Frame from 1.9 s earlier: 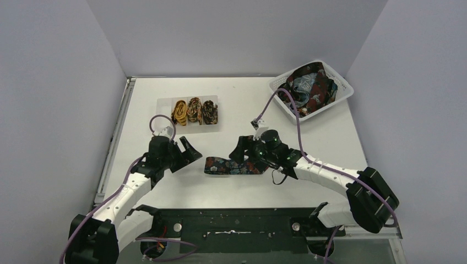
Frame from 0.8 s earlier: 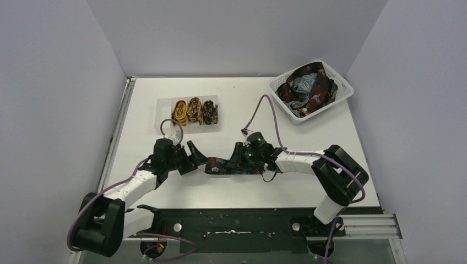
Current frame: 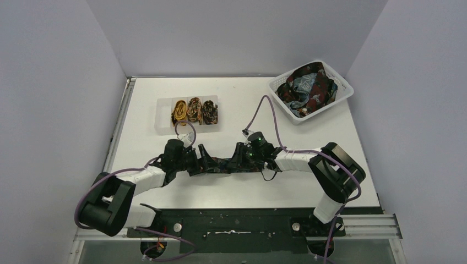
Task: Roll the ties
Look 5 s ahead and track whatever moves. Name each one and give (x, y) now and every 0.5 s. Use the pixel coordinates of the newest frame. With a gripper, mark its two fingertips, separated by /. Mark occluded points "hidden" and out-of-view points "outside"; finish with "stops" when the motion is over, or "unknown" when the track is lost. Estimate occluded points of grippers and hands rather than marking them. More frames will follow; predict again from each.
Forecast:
dark floral tie: (233, 166) (233, 164) (231, 158) (229, 155) (229, 156) (228, 157) (227, 158) (230, 159) (236, 158) (238, 156) (239, 155)
robot's left gripper: (207, 169)/(218, 165) (210, 165)/(219, 162) (211, 157)/(217, 155) (206, 154)/(214, 152) (203, 154)/(211, 153) (201, 154)/(209, 153) (199, 153)/(207, 152) (203, 149)/(212, 149) (207, 149)/(215, 151) (216, 148)/(225, 151) (226, 152)/(241, 157)
robot's right gripper: (227, 166)/(232, 166) (227, 165)/(232, 166) (224, 158)/(232, 158) (244, 149)/(254, 149) (246, 157)/(252, 157) (245, 161)/(251, 160) (242, 164)/(248, 163) (241, 165)/(248, 163) (242, 166)/(251, 166) (260, 154)/(271, 158) (267, 155)/(278, 161)

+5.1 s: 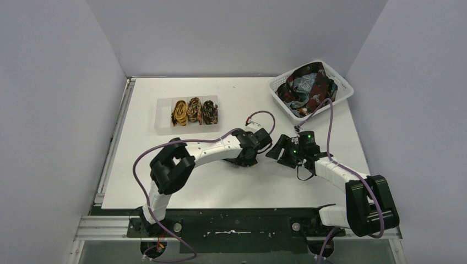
dark floral tie: (239, 155) (239, 153) (239, 153) (239, 153) (239, 153) (239, 153) (238, 154) (235, 166) stops
robot's left gripper: (228, 152)/(244, 158) (213, 137)/(233, 136) (200, 155)/(217, 150) (204, 153)/(220, 148) (209, 152)/(224, 148) (204, 151)/(218, 146) (195, 157)/(210, 151) (195, 162)/(209, 156) (202, 164)/(216, 158) (209, 167)/(222, 162) (212, 167)/(225, 162)
robot's right gripper: (267, 155)/(278, 161) (257, 151)/(268, 156) (239, 153)/(250, 155) (239, 154)/(246, 156) (239, 153)/(248, 154) (237, 134)/(247, 134) (232, 141)/(238, 141) (225, 157)/(230, 155) (238, 138)/(250, 136) (239, 161)/(249, 161) (237, 164)/(242, 165)

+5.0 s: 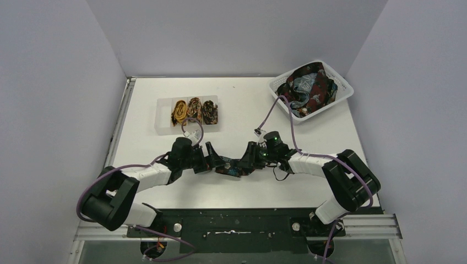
robot's left gripper: (212, 167)/(225, 162) (219, 166)/(231, 163) (225, 167)/(236, 164) (226, 166)/(234, 164) (221, 159)/(231, 159) (218, 157)/(228, 160) (224, 160)/(236, 167) (229, 157)/(248, 167) (207, 154)/(228, 154) (214, 153)/(230, 151) (223, 155)/(236, 155)
robot's right gripper: (237, 165)/(242, 166) (240, 164)/(244, 165) (241, 165)/(246, 166) (241, 165)/(246, 166) (243, 155)/(252, 156) (255, 154)/(264, 157) (266, 153)/(275, 158) (263, 149)/(274, 156) (249, 156)/(259, 161) (240, 162)/(249, 166) (239, 164)/(245, 165)

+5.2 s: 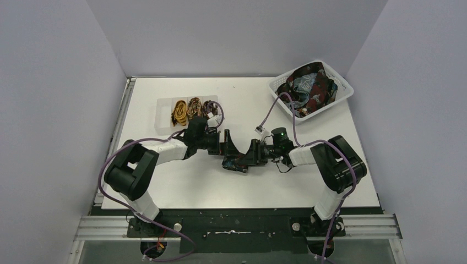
robot's left gripper: (227, 152)/(239, 153) (225, 154)/(237, 156) (220, 159)/(231, 161) (226, 159)/(235, 162) (226, 164)/(234, 168) (217, 158)/(228, 158) (205, 144)/(218, 143) (206, 144)/(219, 143) (212, 147)/(224, 147) (218, 159)/(231, 156) (220, 159)/(233, 156)
robot's right gripper: (239, 163)/(244, 164) (239, 165)/(243, 163) (234, 170)/(239, 164) (234, 170)/(240, 164) (237, 167)/(244, 161) (243, 164)/(252, 162) (229, 187)/(240, 180) (228, 183)/(241, 175) (229, 171)/(241, 165) (231, 169)/(243, 168) (236, 165)/(244, 167)

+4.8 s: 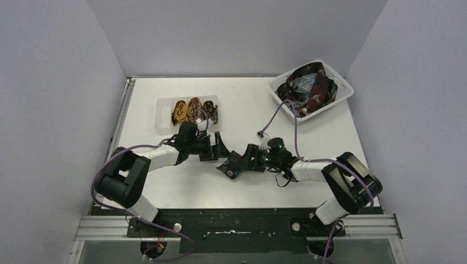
dark floral tie: (231, 166) (233, 166) (233, 166) (234, 166) (235, 166) (237, 167) (238, 171) (238, 171) (237, 167) (233, 163) (208, 142)
robot's left gripper: (219, 158)/(232, 155) (222, 162)/(235, 160) (227, 164)/(239, 163) (230, 165)/(238, 165) (231, 165)/(239, 166) (232, 165)/(241, 166) (234, 164)/(244, 167) (237, 164)/(241, 165) (239, 163)/(241, 163) (231, 157)/(233, 157) (202, 134)/(205, 134)
robot's right gripper: (234, 166)/(244, 167) (237, 165)/(245, 167) (238, 166)/(245, 168) (239, 166)/(246, 168) (243, 162)/(253, 165) (249, 168)/(253, 169) (244, 167)/(248, 168) (245, 166)/(250, 167) (252, 163)/(259, 164) (260, 158)/(267, 160) (259, 159)/(267, 161)

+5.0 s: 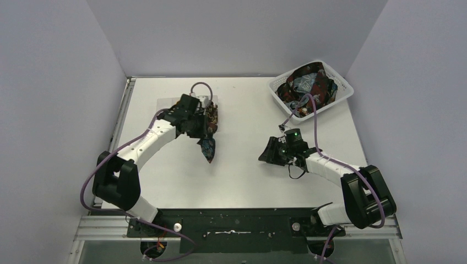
dark floral tie: (208, 141) (174, 115) (165, 112) (161, 111) (162, 113) stops
robot's left gripper: (206, 136)/(208, 137) (168, 106)/(171, 106) (160, 107)/(162, 107) (159, 108)/(161, 108) (161, 112)/(163, 112) (162, 113)/(165, 114) (162, 113)/(164, 114) (161, 113)/(166, 114) (159, 111)/(166, 113) (156, 107)/(166, 109) (160, 111)/(163, 112)

